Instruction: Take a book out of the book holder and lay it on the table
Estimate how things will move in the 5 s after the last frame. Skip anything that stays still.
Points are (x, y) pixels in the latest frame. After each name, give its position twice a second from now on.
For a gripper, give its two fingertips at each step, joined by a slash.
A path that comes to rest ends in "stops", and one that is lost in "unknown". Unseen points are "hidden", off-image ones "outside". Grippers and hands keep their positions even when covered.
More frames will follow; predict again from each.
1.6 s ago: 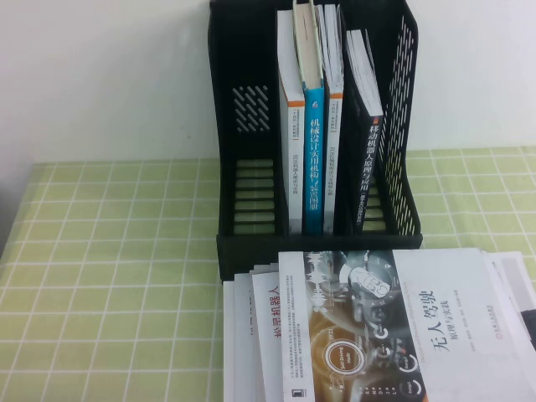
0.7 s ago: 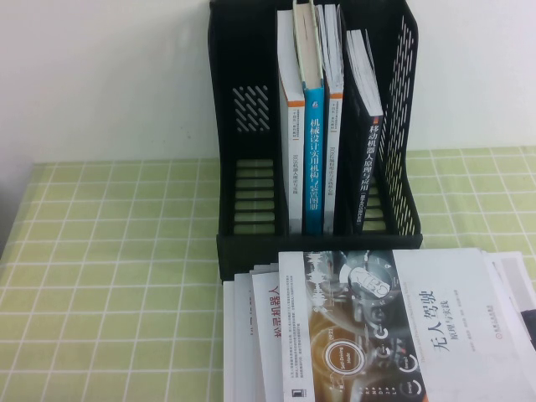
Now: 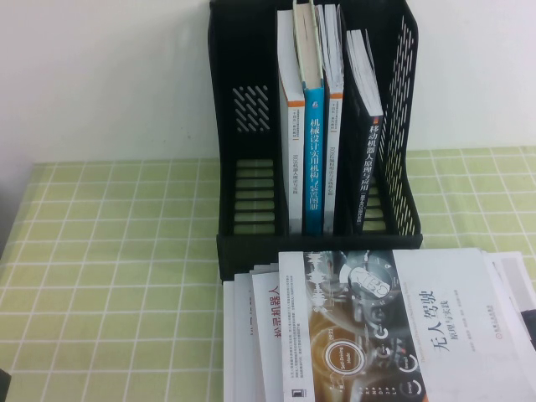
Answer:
left gripper: outside outside outside outside outside (56, 269)/(62, 287) (143, 306)/(144, 324) (188, 302)/(187, 318) (233, 305)/(231, 319) (255, 273)/(253, 286) (259, 265)/(255, 278)

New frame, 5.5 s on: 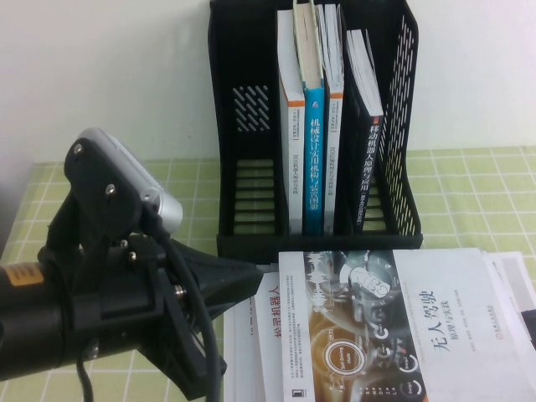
black paperback book: (363, 130) (363, 130) (363, 130) (363, 130) (363, 130) (363, 130) (363, 130) (363, 130) (363, 130) (372, 128) (404, 49)
left gripper: (261, 273)/(258, 286) (263, 278)/(260, 290) (267, 267)/(263, 279) (271, 232)/(269, 246) (284, 82)/(282, 102) (354, 60)/(350, 76) (378, 56)/(373, 68) (369, 84)/(365, 93) (357, 89)/(354, 97) (351, 87)/(348, 95) (321, 28)/(315, 40)
right gripper: outside outside outside outside outside outside (500, 153)/(505, 139) (392, 151)/(411, 139) (352, 151)/(370, 142) (356, 121)/(373, 112) outside

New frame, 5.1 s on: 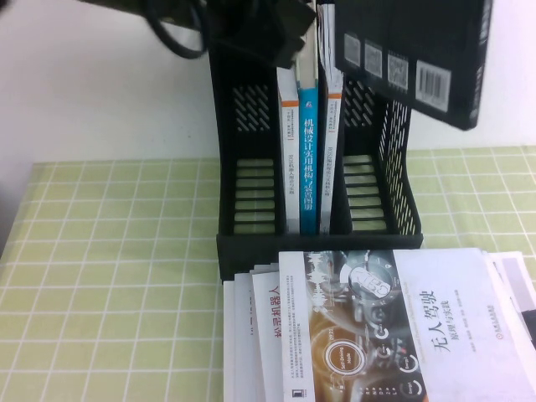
black paperback book: (412, 29) (343, 109) (398, 241) (402, 281) (397, 293) (400, 309) (405, 318) stops
left gripper: (313, 13)/(307, 27) outside (67, 356)/(64, 377) (85, 386)/(85, 400) (86, 387)/(86, 400) (91, 391)/(91, 400) (88, 389)/(89, 400) outside outside outside (70, 398)/(74, 400)
right gripper: outside (402, 71)/(410, 54) (415, 228)/(423, 209) (381, 285)/(381, 272) (390, 325)/(389, 312) (384, 358)/(375, 325) (323, 255)/(318, 227) outside outside outside outside

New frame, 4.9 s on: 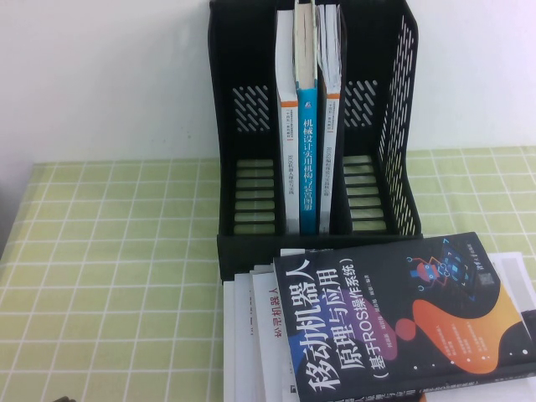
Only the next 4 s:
left gripper: (74, 400)/(77, 400) (57, 385)/(63, 400) outside outside outside outside outside outside outside

